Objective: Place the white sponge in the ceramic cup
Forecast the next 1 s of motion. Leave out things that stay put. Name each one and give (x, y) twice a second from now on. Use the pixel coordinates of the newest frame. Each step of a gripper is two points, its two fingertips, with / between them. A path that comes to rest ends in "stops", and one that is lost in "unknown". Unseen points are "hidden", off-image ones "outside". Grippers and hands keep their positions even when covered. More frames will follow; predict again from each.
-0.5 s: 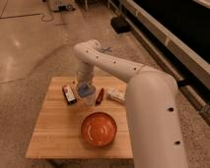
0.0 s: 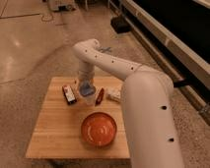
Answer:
blue sponge: (87, 89) (91, 88) (99, 86)
robot's right gripper: (90, 87)/(76, 90) (97, 84)/(78, 88) (95, 80)/(88, 81)

